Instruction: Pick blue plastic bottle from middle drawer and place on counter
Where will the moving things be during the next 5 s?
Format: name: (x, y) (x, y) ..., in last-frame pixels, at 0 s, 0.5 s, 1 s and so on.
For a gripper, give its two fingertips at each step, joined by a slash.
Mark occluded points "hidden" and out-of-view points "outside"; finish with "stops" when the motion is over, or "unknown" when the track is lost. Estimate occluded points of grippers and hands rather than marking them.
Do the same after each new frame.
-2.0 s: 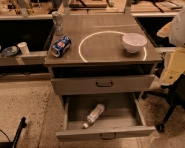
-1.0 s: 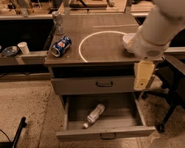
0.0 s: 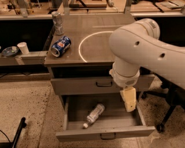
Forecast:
robot gripper with yellow fingers: (110, 73)/(131, 111) (98, 84)/(128, 118) (97, 86)/(129, 119) (86, 93)/(120, 119) (77, 100)/(110, 119) (72, 104)/(104, 119) (72, 104)/(103, 119) (76, 104)/(105, 118) (80, 105)/(106, 118) (84, 106)/(106, 118) (86, 107)/(107, 119)

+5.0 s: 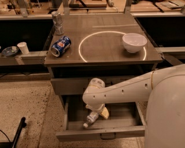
clear plastic bottle: (95, 115) (95, 115) (95, 115) (95, 115) (96, 114) (98, 113) (99, 112) (106, 112) (106, 113) (106, 114) (105, 110)
robot gripper with yellow fingers: (86, 107)/(107, 119) (85, 108)/(104, 119) (84, 109)/(102, 119) (86, 110)/(102, 120) (89, 110)/(103, 119) (93, 109)/(102, 118) (97, 108)/(102, 116) (104, 108)/(108, 118) (105, 109)/(108, 119) (105, 108)/(108, 120) (102, 103)/(105, 117)

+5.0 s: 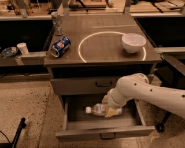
clear plastic bottle: (105, 110) (103, 99) (101, 86) (100, 81) (99, 77) (93, 69) (93, 63) (96, 54) (95, 46) (93, 40) (92, 33)
robot gripper with yellow fingers: (102, 103)/(105, 117) (101, 92)/(103, 106) (101, 77)/(101, 93) (100, 73)/(100, 89) (98, 69)/(99, 85) (94, 61)/(94, 79) (93, 54)/(93, 72) (95, 43)/(96, 62) (93, 34)/(95, 55) (90, 28)/(93, 48) (86, 21)/(91, 41)

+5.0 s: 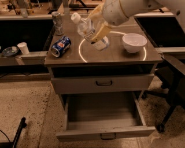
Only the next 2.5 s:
clear plastic bottle: (92, 33) (98, 31) (104, 29) (102, 32) (100, 36) (99, 38)
robot gripper with yellow fingers: (86, 21)/(91, 41) (92, 19)/(97, 37) (98, 17)/(103, 34) (98, 20)/(102, 37) (97, 23)/(101, 40) (97, 25)/(101, 42)

